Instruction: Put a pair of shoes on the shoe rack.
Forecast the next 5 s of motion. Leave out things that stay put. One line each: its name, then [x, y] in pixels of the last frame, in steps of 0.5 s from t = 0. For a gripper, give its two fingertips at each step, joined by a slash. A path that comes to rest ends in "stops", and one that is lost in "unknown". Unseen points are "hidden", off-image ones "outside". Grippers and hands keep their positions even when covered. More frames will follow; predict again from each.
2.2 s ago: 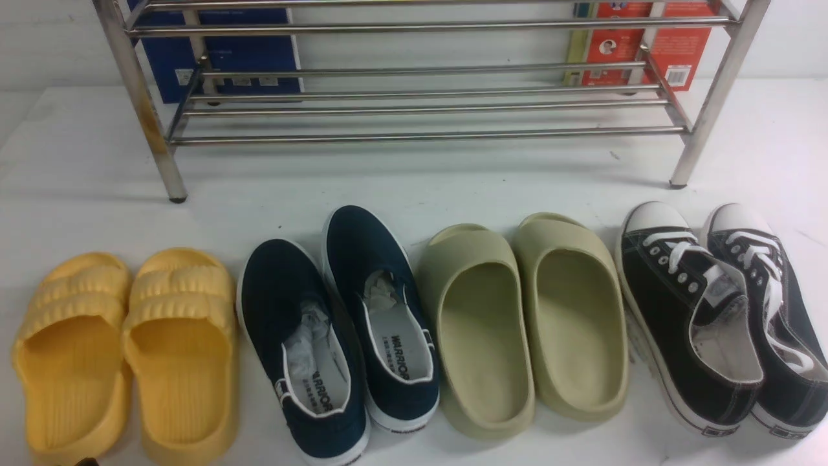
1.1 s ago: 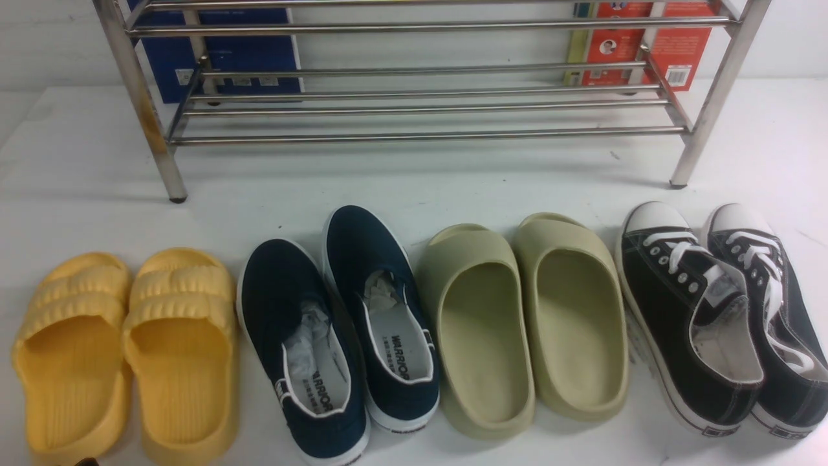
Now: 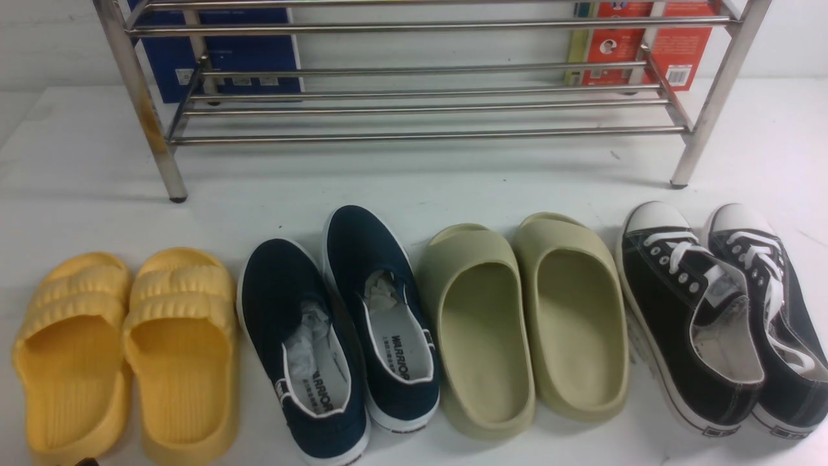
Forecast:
black lace-up sneaker: [686, 318] [686, 318] [686, 318] [684, 308] [682, 289] [630, 229] [538, 149] [482, 106] [476, 93] [472, 100] [467, 111]
robot's right gripper: outside outside [684, 358]/[723, 345] [651, 378]/[682, 368] [660, 361]/[662, 360] [625, 267]/[628, 267] [511, 178]/[514, 178] [462, 134]/[464, 134] [456, 122]/[458, 122] [451, 116]/[467, 112] [442, 106]/[470, 102]

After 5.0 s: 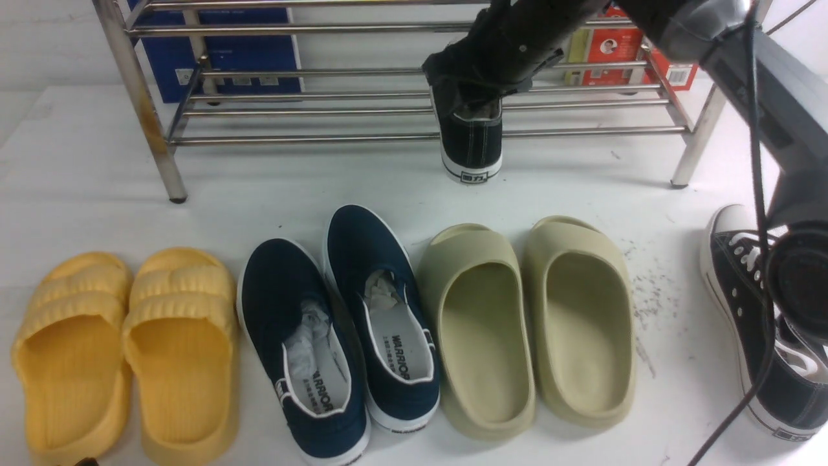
black lace-up sneaker: [768, 320] [768, 320] [768, 320] [768, 320] [768, 320] [768, 320] [768, 320] [768, 320] [761, 312] [724, 274] [686, 235]
robot's right gripper: [442, 106]/[470, 102] [485, 104]/[491, 103] [477, 215]/[478, 214] [474, 168]/[476, 168] [472, 150]/[475, 149] [485, 151]/[490, 151] [563, 167]/[584, 161] [805, 293]/outside [750, 354]/[798, 354] [749, 379]/[756, 378] [721, 336]/[725, 335]

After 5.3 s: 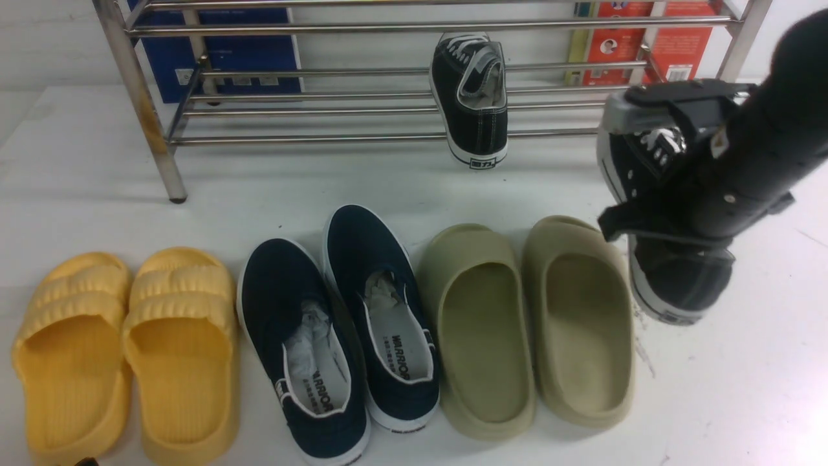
black lace-up sneaker: [664, 212] [584, 144] [571, 125] [557, 114] [549, 105] [546, 101] stops
robot's right gripper: [643, 256]/[647, 255] [556, 182]/[559, 181] [551, 161]/[554, 160] [534, 149]/[537, 148] [530, 129]/[532, 129] [523, 133]/[525, 133] [527, 126]/[533, 125] [519, 112]/[546, 105] [550, 106]/[570, 102] [559, 205]/[559, 205] [547, 172]/[549, 172]

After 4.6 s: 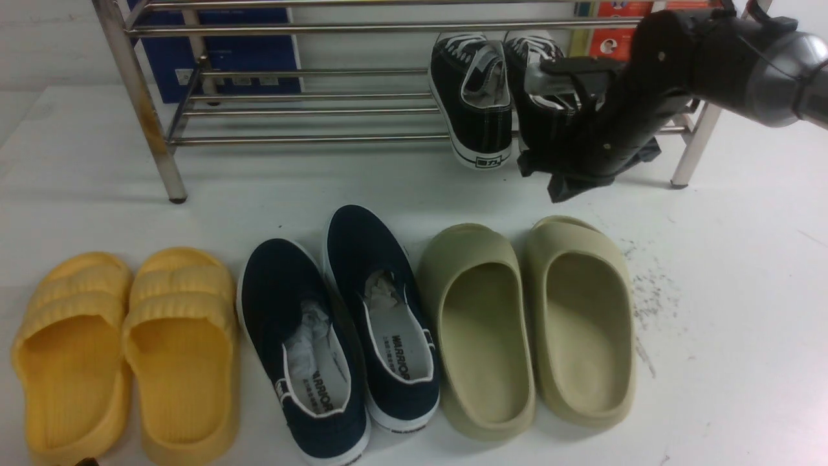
robot's right gripper: [554, 195]/[555, 195] [547, 171]/[549, 171] [553, 160]/[557, 160] [580, 160]/[591, 160] [700, 217]/[710, 215] [810, 251]/[810, 251] outside outside stops

